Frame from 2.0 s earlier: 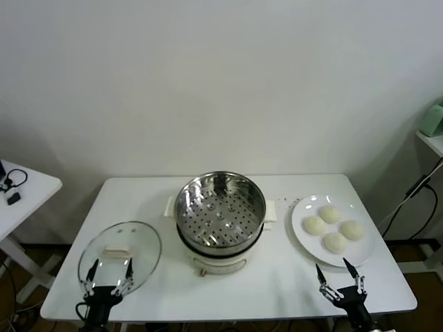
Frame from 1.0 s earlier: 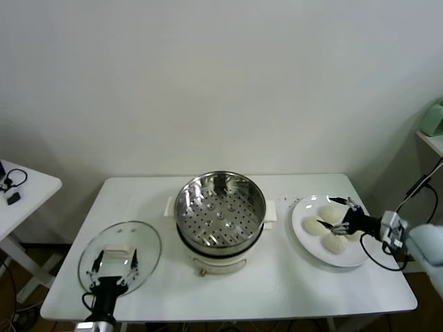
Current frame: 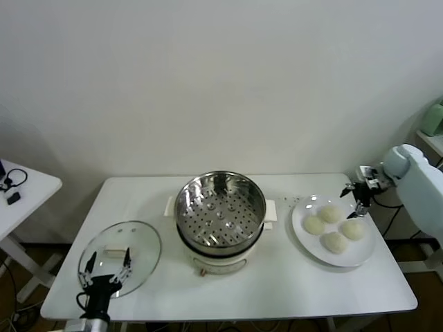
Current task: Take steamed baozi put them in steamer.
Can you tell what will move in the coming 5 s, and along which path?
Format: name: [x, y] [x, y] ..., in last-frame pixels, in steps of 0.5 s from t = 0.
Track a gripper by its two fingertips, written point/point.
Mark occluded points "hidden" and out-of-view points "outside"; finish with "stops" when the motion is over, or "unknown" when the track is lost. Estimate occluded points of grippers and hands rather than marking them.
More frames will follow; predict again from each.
white steamed baozi: [330, 214] [330, 214] [330, 214] [318, 198] [304, 178] [283, 163] [240, 175] [222, 191] [224, 196] stops
robot's left gripper: [95, 254]/[126, 250] [94, 256]/[125, 250] [93, 259]/[124, 253] [92, 262]/[123, 255] [90, 264]/[121, 257] [91, 262]/[123, 256] [92, 264]/[124, 258] [87, 268]/[120, 262] [88, 270]/[120, 265] [87, 270]/[119, 263] [89, 264]/[121, 258]
robot's right gripper: [338, 199]/[344, 220] [331, 202]/[337, 223] [326, 204]/[331, 224] [326, 204]/[331, 221] [315, 181]/[324, 198] [264, 155]/[281, 169] [220, 181]/[242, 187] [212, 194]/[233, 197] [213, 198]/[234, 200] [214, 195]/[239, 197] [240, 175]/[265, 187]

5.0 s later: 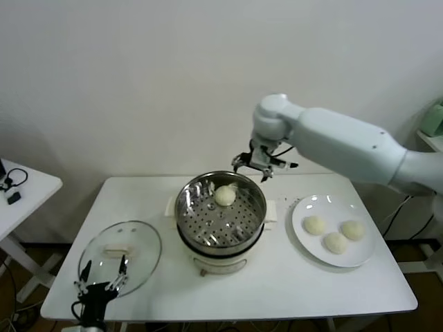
white steamed baozi: [314, 225] [314, 225] [314, 225] [314, 225] [312, 225] [310, 220] [301, 199] [261, 172] [219, 177] [201, 194] [200, 206]
robot's left gripper: [89, 264]/[121, 258] [88, 263]/[121, 257] [86, 264]/[119, 258] [86, 268]/[119, 262] [86, 269]/[118, 263] [84, 270]/[117, 263] [85, 270]/[117, 263] [96, 270]/[128, 265] [103, 269]/[136, 265] stops
robot's right gripper: [240, 175]/[265, 187] [292, 174]/[308, 195] [308, 199]/[319, 220] [313, 212]/[321, 233] [311, 216]/[318, 236] [310, 216]/[316, 233] [302, 186]/[306, 204] [265, 153]/[268, 171] [212, 169]/[215, 188] [196, 194]/[200, 213] [196, 203]/[201, 221]

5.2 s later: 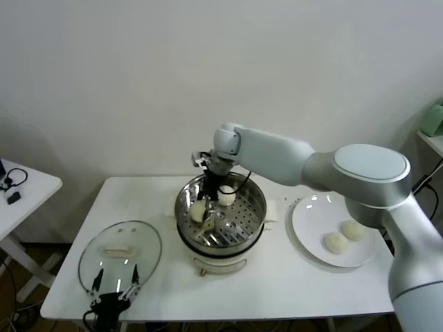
white steamed baozi: [335, 242] [335, 242] [335, 242] [335, 242] [335, 242] [335, 242] [335, 242] [335, 242] [334, 238] [326, 215] [284, 187]
robot's right gripper: [197, 204]/[202, 223] [197, 204]/[204, 226] [212, 190]/[221, 212] [270, 179]/[281, 202] [311, 208]/[322, 231] [330, 224]/[341, 247] [331, 232]/[343, 255] [328, 233]/[339, 254] [327, 233]/[338, 252] [317, 212]/[331, 230] [274, 182]/[297, 192]

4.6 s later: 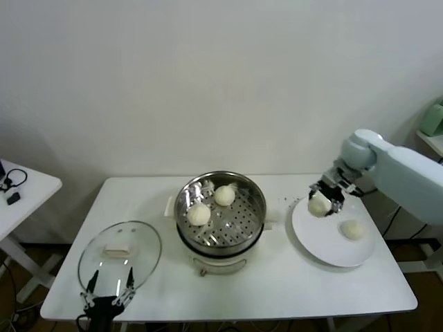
white steamed baozi: [320, 205] [276, 183] [235, 203] [226, 227] [228, 236] stops
robot's right gripper: [310, 203]/[326, 221] [265, 183]/[288, 191] [224, 205]/[249, 204] [214, 231]/[238, 226] [216, 244]/[239, 236] [214, 247]/[241, 238] [213, 232]/[241, 224] [240, 176]/[267, 186] [315, 171]/[330, 193] [355, 195]/[365, 218] [355, 214]/[363, 236]

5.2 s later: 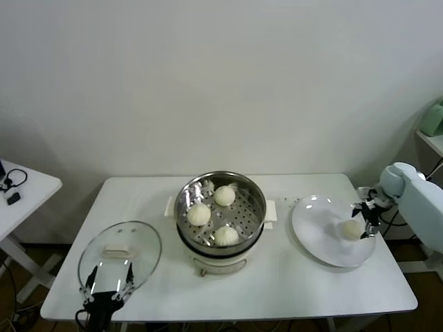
white steamed baozi: [352, 230] [352, 230] [356, 228] [336, 203] [300, 174] [259, 182] [246, 200] [244, 211] stops
robot's left gripper: [95, 269]/[128, 265] [96, 269]/[129, 266] [100, 268]/[133, 265] [100, 269]/[133, 266] [106, 267]/[139, 265] [113, 264]/[146, 262] [112, 262]/[145, 260] [111, 263]/[143, 260] [110, 260]/[142, 257] [110, 259]/[142, 257] [109, 256]/[141, 253]
robot's right gripper: [353, 217]/[360, 239] [349, 220]/[355, 241] [353, 223]/[357, 239] [338, 202]/[342, 218] [302, 164]/[306, 181] [256, 166]/[259, 183] [245, 193]/[248, 210] [242, 206]/[246, 222] [246, 205]/[249, 221] [243, 202]/[248, 223] [238, 189]/[243, 211]

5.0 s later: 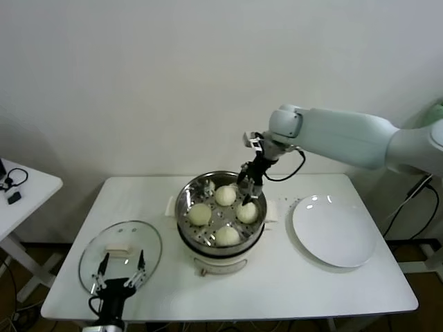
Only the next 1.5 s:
robot's left gripper: [109, 256]/[141, 253] [104, 245]/[137, 242] [107, 239]/[140, 237] [106, 237]/[139, 236]
robot's right gripper: [238, 189]/[243, 211] [245, 168]/[245, 192] [269, 161]/[260, 185] [292, 164]/[274, 182]

